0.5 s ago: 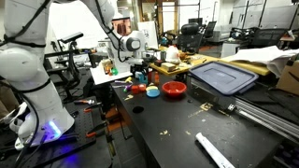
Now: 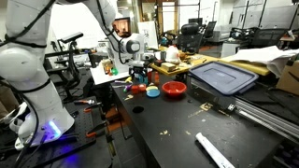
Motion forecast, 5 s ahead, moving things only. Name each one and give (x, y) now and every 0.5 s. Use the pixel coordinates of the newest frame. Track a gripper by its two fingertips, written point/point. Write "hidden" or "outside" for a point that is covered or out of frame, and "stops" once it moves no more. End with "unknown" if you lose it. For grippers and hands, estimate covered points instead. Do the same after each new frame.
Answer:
small orange-red block: (143, 88) (143, 88) (143, 88) (143, 88) (143, 87) (143, 85) (142, 82) (141, 81) (139, 81) (137, 81) (135, 81)
gripper: (143, 81)/(133, 80) (143, 84)/(133, 83) (145, 84)/(134, 83) (148, 85)/(137, 86) (147, 86)/(141, 86) (148, 85)/(142, 85) (149, 82)/(143, 82) (150, 80)/(144, 80) (147, 80)/(141, 80) (142, 80)/(136, 80) (138, 80)/(133, 80)

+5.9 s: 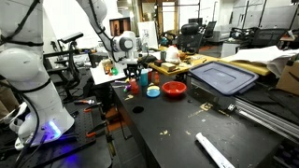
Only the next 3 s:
gripper: (137, 81)/(131, 81) (137, 82)/(131, 82) (140, 81)/(130, 81) (142, 81)/(131, 80) (148, 75)/(139, 72) (160, 71)/(152, 67) (166, 67)/(160, 64)

